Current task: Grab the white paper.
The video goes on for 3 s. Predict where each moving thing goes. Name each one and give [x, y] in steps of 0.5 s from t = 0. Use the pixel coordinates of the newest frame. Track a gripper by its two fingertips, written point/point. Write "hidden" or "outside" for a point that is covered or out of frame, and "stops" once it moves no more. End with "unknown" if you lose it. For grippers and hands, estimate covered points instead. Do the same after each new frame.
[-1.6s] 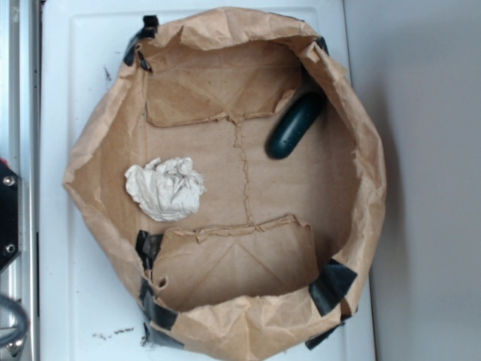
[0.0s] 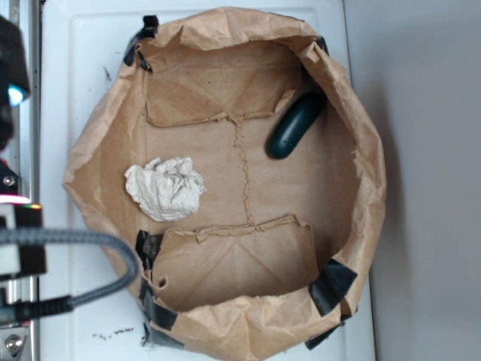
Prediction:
black robot gripper: outside outside [166, 113]/[233, 120] [150, 160]/[216, 171] [148, 180]/[200, 189] [154, 177]/[178, 182] [135, 159]/[159, 165]

